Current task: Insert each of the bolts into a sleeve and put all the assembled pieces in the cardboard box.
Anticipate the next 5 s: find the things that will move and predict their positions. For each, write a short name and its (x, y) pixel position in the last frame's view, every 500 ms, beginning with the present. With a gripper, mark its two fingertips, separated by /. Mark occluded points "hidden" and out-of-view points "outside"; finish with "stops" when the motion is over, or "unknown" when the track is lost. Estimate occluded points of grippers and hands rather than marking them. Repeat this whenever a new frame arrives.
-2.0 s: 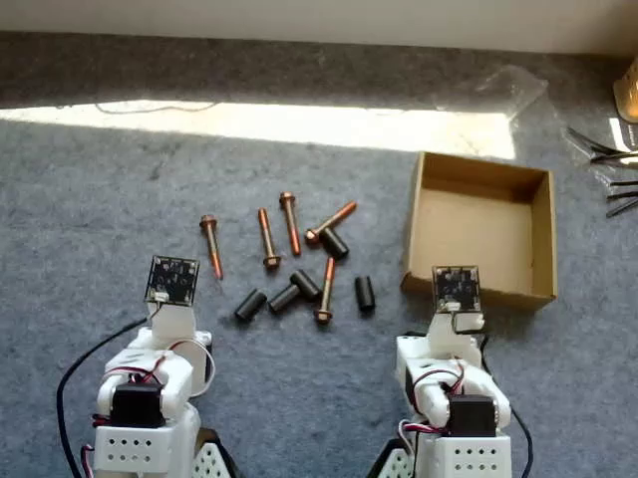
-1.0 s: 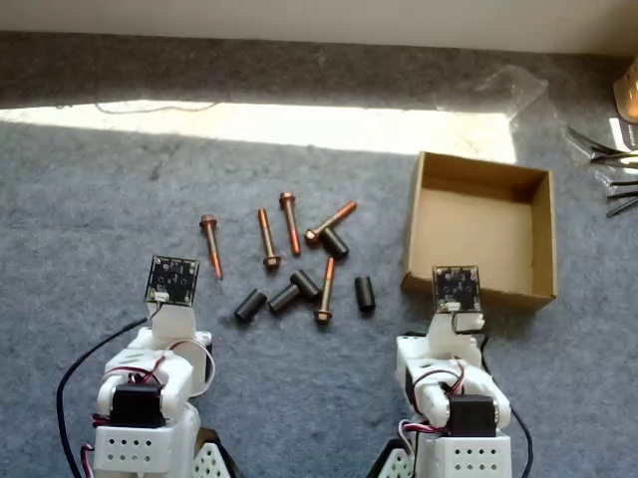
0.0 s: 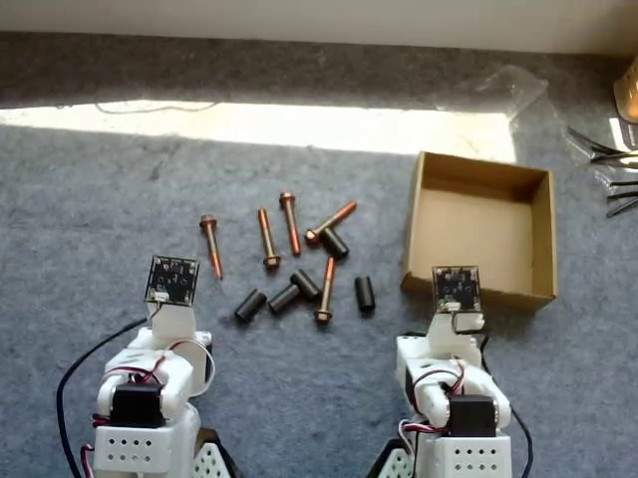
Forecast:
right gripper: (423, 333)/(431, 333) (426, 317)/(434, 316) (433, 277)/(441, 276) (450, 271)/(458, 270) (460, 287)/(468, 286) (436, 268)/(445, 267) (391, 236)/(405, 233) (367, 243)/(393, 238) (362, 269)/(393, 262) (358, 287)/(390, 279) (357, 294)/(389, 285)

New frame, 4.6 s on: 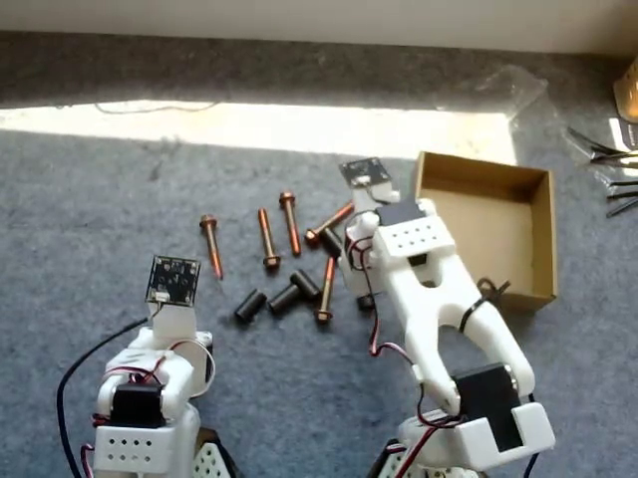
black cylindrical sleeve: (365, 294) (365, 294) (365, 294) (365, 294) (365, 294) hidden hidden hidden hidden hidden (369, 271)
right gripper: (358, 291)/(390, 282) (357, 295)/(389, 286) (357, 298)/(388, 289) (355, 298)/(384, 290) (354, 299)/(380, 291) (354, 294)/(377, 287) (355, 289)/(376, 283) (358, 279)/(378, 273) (362, 272)/(382, 266) (361, 273)/(383, 265) (358, 278)/(381, 268)

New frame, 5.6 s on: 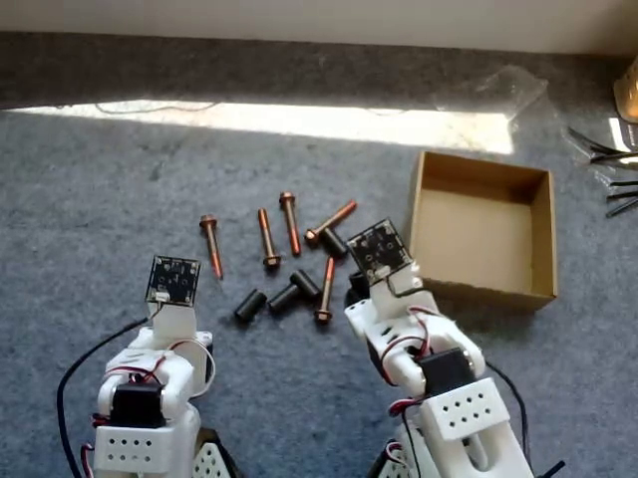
black cylindrical sleeve: (361, 285) (353, 271) (351, 244) (350, 218) (357, 222) (365, 225) (372, 229) (364, 233) (357, 237) (354, 241) (354, 244)
left gripper: (186, 326)/(194, 327) (186, 326)/(194, 327) (186, 326)/(194, 327) (186, 326)/(194, 327) (186, 326)/(194, 327) (186, 326)/(194, 327) (186, 326)/(194, 327) (185, 301)/(193, 303) (183, 276)/(191, 278) (174, 258)/(182, 261) (171, 239)/(180, 241)
right gripper: (350, 292)/(373, 282) (342, 275)/(365, 265) (339, 248)/(364, 238) (337, 221)/(363, 211) (344, 224)/(370, 215) (352, 226)/(377, 218) (359, 229)/(385, 222) (351, 234)/(377, 226) (343, 238)/(369, 230) (340, 242)/(366, 234) (340, 245)/(366, 237)

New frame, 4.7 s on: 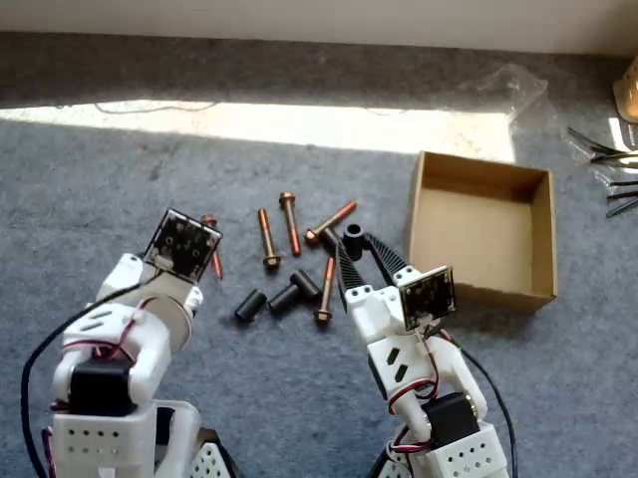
copper flange bolt: (211, 245) (211, 245) (211, 245) (211, 245) (211, 245) (211, 245) (211, 245) (212, 245) (213, 245) (213, 245) (210, 230)
left gripper: (168, 252)/(176, 255) (173, 231)/(182, 232) (178, 218)/(204, 219) (182, 227)/(208, 228) (185, 234)/(211, 236) (190, 235)/(215, 237) (194, 236)/(218, 237) (199, 236)/(221, 237) (205, 234)/(220, 235) (206, 234)/(219, 234) (204, 217)/(218, 218)

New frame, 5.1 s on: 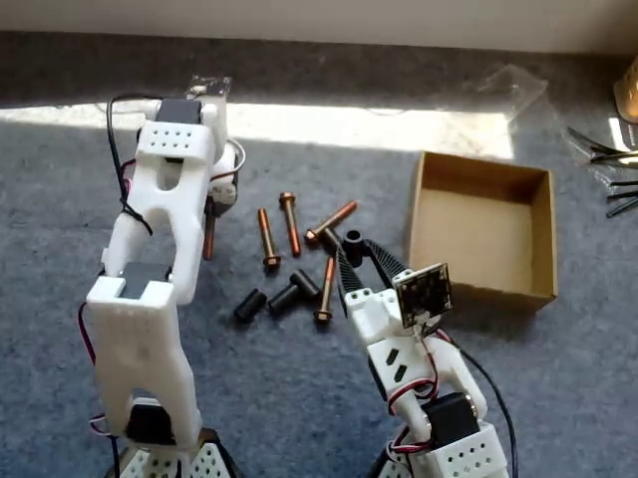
black cylindrical sleeve: (353, 249) (353, 249) (353, 249) (353, 249) (353, 249) (353, 249) (353, 249) (353, 249) (353, 249) (343, 253) (320, 261)
copper flange bolt: (209, 226) (201, 194) (192, 188) (186, 206) hidden (191, 206) (193, 212) (215, 197) (210, 162) (218, 143) (238, 150)
left gripper: (203, 213)/(217, 214) (196, 178)/(210, 179) (185, 169)/(201, 171) (178, 186)/(195, 188) (178, 193)/(195, 195) (181, 191)/(199, 193) (182, 197)/(201, 199) (203, 182)/(224, 184) (197, 146)/(220, 147) (204, 128)/(229, 130) (224, 136)/(250, 140)
right gripper: (340, 250)/(366, 242) (340, 250)/(366, 242) (340, 250)/(366, 242) (340, 250)/(366, 242) (340, 250)/(366, 242) (340, 250)/(366, 242) (340, 250)/(366, 242) (340, 250)/(366, 242) (340, 250)/(366, 242) (330, 255)/(355, 246) (308, 264)/(332, 253)

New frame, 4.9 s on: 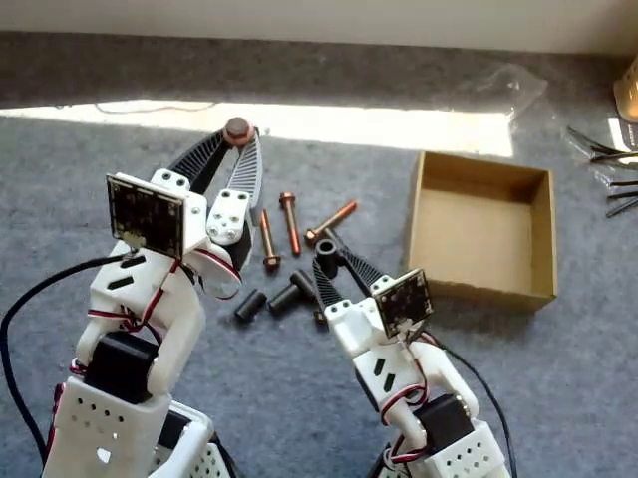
black cylindrical sleeve: (326, 259) (294, 268) (290, 261) (290, 262) (290, 265) (290, 267) (290, 270) (290, 271) hidden hidden hidden
copper flange bolt: (240, 146) (231, 163) (226, 179) (227, 194) (238, 195) (249, 198) (252, 208) (254, 212) (280, 230) (284, 237) (282, 240)
left gripper: (226, 132)/(252, 135) (216, 152)/(242, 156) (211, 170)/(238, 173) (212, 185)/(238, 190) (223, 187)/(250, 191) (235, 190)/(261, 195) (238, 200)/(264, 206) (240, 206)/(266, 211) (267, 221)/(293, 229) (272, 227)/(297, 236) (269, 230)/(294, 238)
right gripper: (315, 262)/(339, 251) (282, 272)/(306, 259) (278, 265)/(302, 252) (278, 266)/(302, 253) (278, 270)/(302, 257) (278, 272)/(302, 259) (278, 275)/(302, 261) (278, 276)/(302, 262) (279, 281)/(302, 265) stops

